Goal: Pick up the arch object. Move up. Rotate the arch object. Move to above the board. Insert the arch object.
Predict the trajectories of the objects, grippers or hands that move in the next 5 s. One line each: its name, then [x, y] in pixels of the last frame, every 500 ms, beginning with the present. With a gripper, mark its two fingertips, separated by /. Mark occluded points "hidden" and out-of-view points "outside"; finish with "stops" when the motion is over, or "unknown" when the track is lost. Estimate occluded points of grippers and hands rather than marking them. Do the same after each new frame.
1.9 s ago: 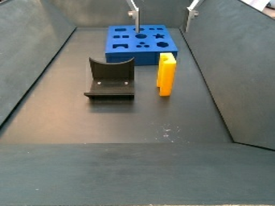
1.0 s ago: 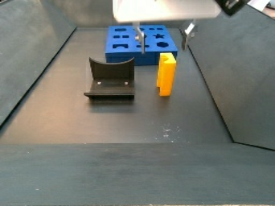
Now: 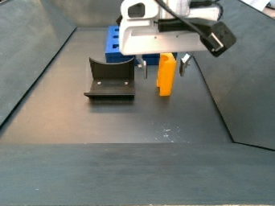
yellow arch block: [166, 74] [163, 75] [164, 76] [165, 67] [172, 52] [182, 34] [191, 14] [195, 6] [190, 25] [186, 42] [183, 54]
gripper: [147, 76]/[179, 74] [158, 77]/[172, 76] [158, 78]/[172, 77] [159, 71]/[174, 70] [164, 55]/[180, 54] [176, 35]/[192, 35] [183, 14]/[200, 13] [186, 6]/[204, 5] [182, 28]/[199, 27] [179, 44]/[195, 43] [177, 57]/[191, 56]

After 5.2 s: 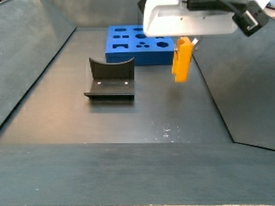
yellow arch block: [183, 59] [181, 67] [180, 70] stops
gripper: [176, 61]/[190, 61] [169, 70]/[194, 69] [167, 61]/[198, 60] [169, 45]/[203, 44] [170, 41]/[205, 43] [171, 39]/[204, 46] [175, 37]/[202, 48] [179, 36]/[197, 49] [183, 36]/[192, 49] [182, 44]/[191, 58] [180, 56]/[188, 71]

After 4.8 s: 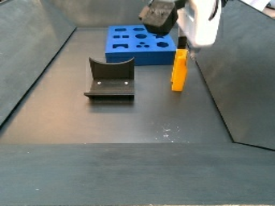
yellow arch block: [180, 70] [180, 70] [182, 63] [183, 46] [185, 29] [188, 11] [191, 0] hidden hidden hidden hidden
gripper: [180, 51]/[189, 66] [180, 63]/[185, 73] [181, 57]/[185, 63] [182, 41]/[187, 48] [184, 23]/[189, 29] [187, 1]/[193, 5] outside outside outside outside outside

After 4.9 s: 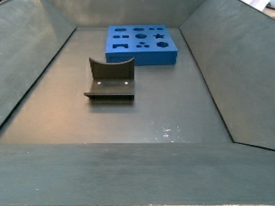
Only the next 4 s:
yellow arch block: hidden hidden hidden hidden [130, 17] [123, 28] [119, 29] [119, 31] [119, 33]
gripper: outside outside outside outside [123, 16]/[136, 15] [115, 24]/[127, 23] [110, 28]/[122, 27] [117, 28]/[129, 27] [114, 28]/[125, 28]

